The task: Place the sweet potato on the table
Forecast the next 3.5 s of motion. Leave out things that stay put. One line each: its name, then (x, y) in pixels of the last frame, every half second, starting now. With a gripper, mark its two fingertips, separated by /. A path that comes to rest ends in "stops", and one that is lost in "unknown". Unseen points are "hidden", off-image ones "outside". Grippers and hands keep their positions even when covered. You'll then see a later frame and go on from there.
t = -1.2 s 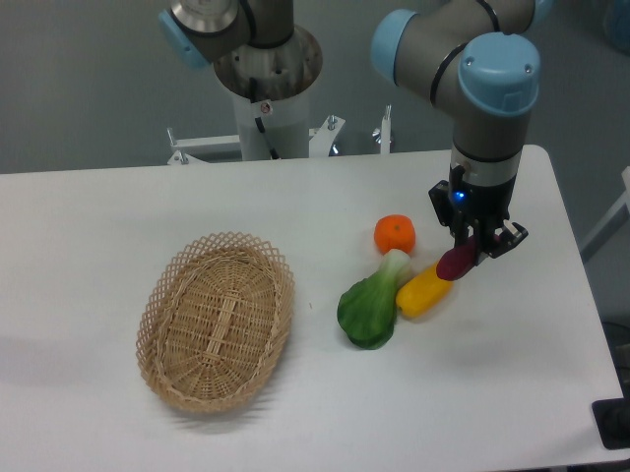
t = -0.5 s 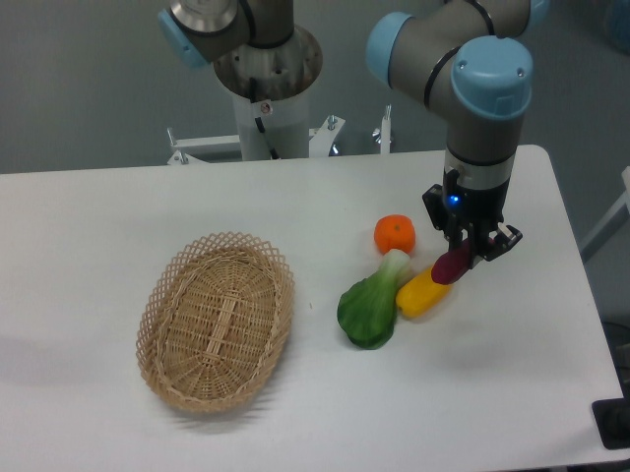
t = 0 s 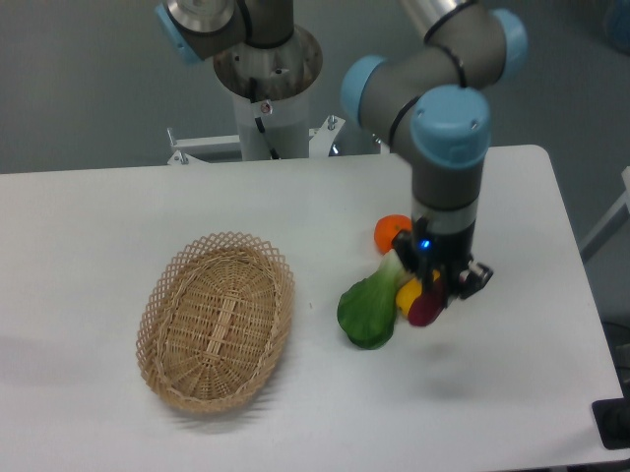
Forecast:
purple sweet potato: (430, 303) (420, 357) (424, 373) (421, 369) (416, 369) stops
gripper: (444, 298)/(430, 291) (433, 360)/(419, 353) (442, 373)/(430, 365) (431, 373)/(418, 365) (426, 366)/(407, 353) (450, 369)/(402, 343) (481, 365)/(426, 341) (534, 286)/(473, 260)

